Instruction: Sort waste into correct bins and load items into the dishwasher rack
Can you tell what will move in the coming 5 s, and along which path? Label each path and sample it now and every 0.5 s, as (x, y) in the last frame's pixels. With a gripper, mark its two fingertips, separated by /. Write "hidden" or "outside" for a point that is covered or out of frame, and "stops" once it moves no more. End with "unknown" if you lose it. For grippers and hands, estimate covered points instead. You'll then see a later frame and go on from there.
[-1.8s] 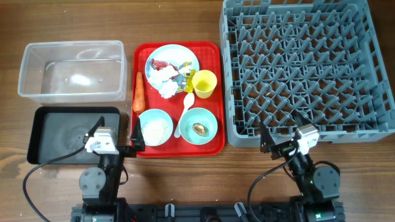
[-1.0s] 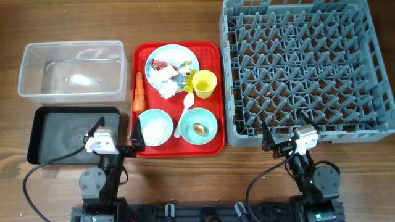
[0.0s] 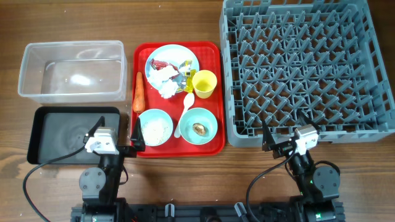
robot's left gripper: (103, 117)/(136, 118) (98, 109)/(135, 114) (101, 63)/(136, 60) (141, 60)/(160, 60) (149, 67)/(172, 70) (151, 70)/(169, 72) (148, 71)/(172, 76) (149, 71)/(174, 78) (152, 74)/(170, 80) (154, 78)/(167, 82) (157, 72)/(157, 72)

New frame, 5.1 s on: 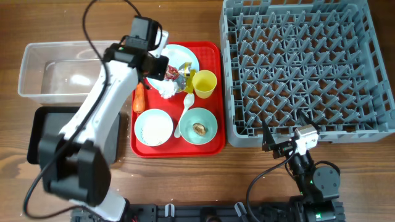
smaller crumpled white napkin: (169, 89) (169, 89) (169, 89) (169, 89) (169, 89) (169, 89) (169, 89) (169, 90) hidden hidden (101, 84)
robot's left gripper: (155, 65)/(155, 65) (109, 52)/(109, 52) (44, 79)/(44, 79) (39, 83)/(56, 66) (95, 57)/(118, 47) (153, 89)/(175, 86) (161, 89)/(171, 88) (166, 86)/(166, 86) (109, 58)/(110, 57) (93, 73)/(95, 71) (84, 82)/(104, 70)

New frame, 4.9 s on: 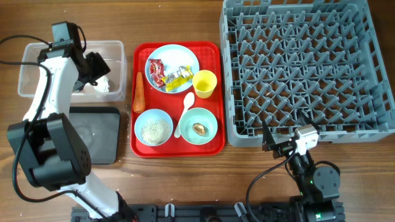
yellow and silver wrapper: (177, 78) (177, 78) (177, 78) (177, 78) (177, 78) (174, 80) (171, 81) (171, 82) (172, 82) (175, 65) (158, 75)
robot's left gripper: (85, 83)/(104, 71) (71, 66)/(95, 51) (69, 57)/(95, 41) (108, 50)/(135, 40) (152, 64)/(176, 62) (166, 70)/(188, 74) (168, 71)/(189, 77) (168, 74)/(189, 79) (177, 81)/(179, 82) (176, 63)/(176, 63) (114, 55)/(114, 55)

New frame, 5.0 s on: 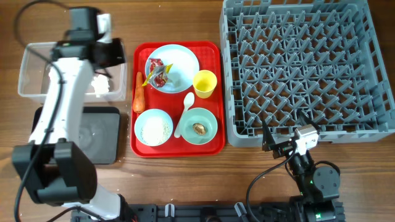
yellow and silver wrapper: (158, 75) (160, 74) (163, 67) (166, 61) (156, 56) (100, 60) (94, 73) (90, 80) (90, 78) stops
robot's left gripper: (114, 55)/(114, 55) (119, 58)/(132, 56) (148, 70)/(164, 74) (156, 76)/(156, 76) (145, 58)/(146, 58) (86, 69)/(87, 69) (84, 86)/(97, 76) (74, 84)/(98, 67) (70, 65)/(98, 49) (117, 60)/(148, 51) (148, 68)/(176, 62)

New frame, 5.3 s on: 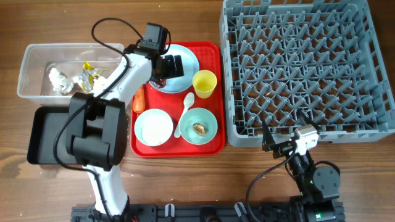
red wrapper: (157, 73) (158, 74) (160, 75) hidden hidden (68, 77) hidden hidden hidden (73, 71) (73, 71)
robot's left gripper: (153, 75)/(179, 70) (158, 79)/(178, 75) (168, 77)/(168, 77) (140, 51)/(140, 51) (72, 65)/(72, 65) (60, 78)/(83, 63) (73, 72)/(88, 62) (90, 66)/(110, 57) (147, 88)/(160, 85) (165, 106)/(177, 104) (166, 100)/(179, 98)

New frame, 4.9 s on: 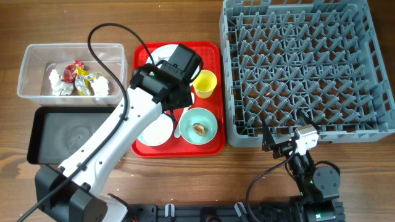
light blue bowl of rice: (154, 128) (154, 128) (154, 128) (154, 128) (154, 128) (154, 128) (153, 128) (153, 129) (152, 129) (151, 133) (151, 136)
robot's left gripper: (166, 99)/(179, 97) (159, 101)/(172, 98) (158, 106)/(171, 102) (162, 113)/(173, 110) (164, 120)/(172, 116) (166, 123)/(172, 120) (168, 124)/(172, 122) (166, 126)/(172, 124) (167, 126)/(171, 124) (167, 128)/(169, 128) (166, 129)/(166, 129)

